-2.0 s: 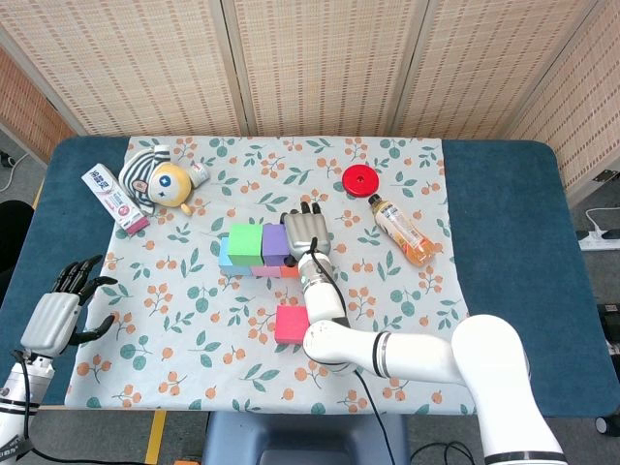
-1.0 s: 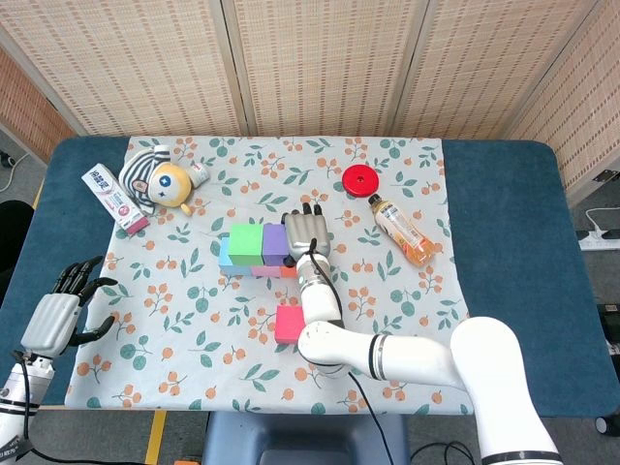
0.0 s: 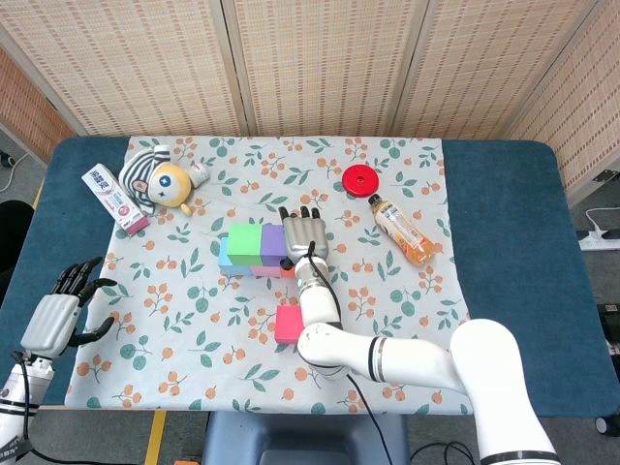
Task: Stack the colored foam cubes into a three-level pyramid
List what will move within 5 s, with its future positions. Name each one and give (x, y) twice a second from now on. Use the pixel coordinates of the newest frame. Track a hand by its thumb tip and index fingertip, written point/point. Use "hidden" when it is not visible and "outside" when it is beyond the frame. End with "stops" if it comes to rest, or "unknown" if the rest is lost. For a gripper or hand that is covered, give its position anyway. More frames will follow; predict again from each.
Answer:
red foam cube: (292, 325) (292, 325) (292, 325) (292, 325) (292, 325) (291, 325) (291, 316) (290, 271) (271, 246) (259, 232) (256, 231)
right robot hand: (282, 263)/(281, 207) (284, 266)/(280, 207) (299, 264)/(289, 199) (329, 321)/(309, 264) (308, 349)/(283, 292) (301, 346)/(281, 294) (299, 335)/(284, 293) (299, 292)/(284, 246) (280, 264)/(263, 219) (266, 249)/(251, 207) (263, 246)/(246, 206)

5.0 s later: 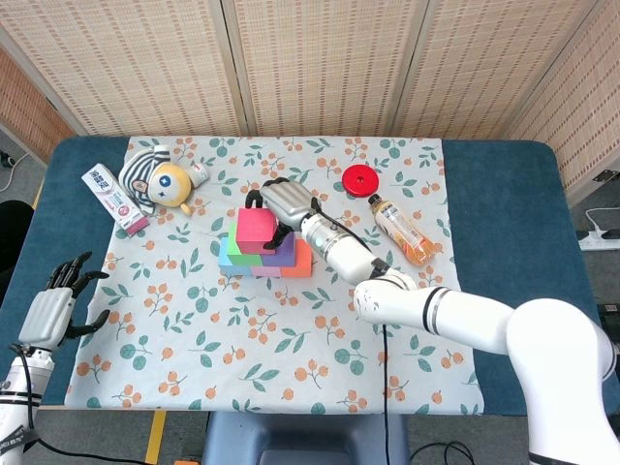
left robot hand: (108, 311)/(108, 275) (107, 311)/(108, 276) (107, 311)/(108, 276) (108, 311)/(109, 276) (110, 310)/(110, 276) (112, 309)/(113, 274) (136, 299)/(141, 266) (166, 292)/(175, 261) (176, 299)/(185, 271) (189, 301)/(198, 273) (199, 301)/(208, 274)
right robot hand: (263, 246)/(246, 206) (262, 246)/(243, 206) (263, 245)/(245, 206) (263, 246)/(246, 207) (264, 246)/(243, 198) (264, 249)/(239, 191) (303, 233)/(290, 168) (325, 243)/(321, 181) (329, 253)/(324, 197) (321, 255)/(313, 201) (310, 256)/(304, 201)

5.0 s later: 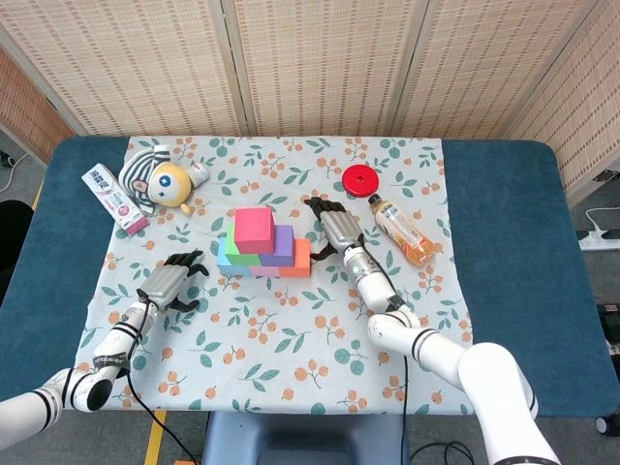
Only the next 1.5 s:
left robot hand: (199, 301)/(208, 274) (194, 300)/(204, 273) (156, 298)/(163, 267) (111, 296)/(113, 262)
right robot hand: (310, 256)/(304, 201) (313, 253)/(306, 199) (363, 249)/(360, 188) (428, 248)/(433, 178)

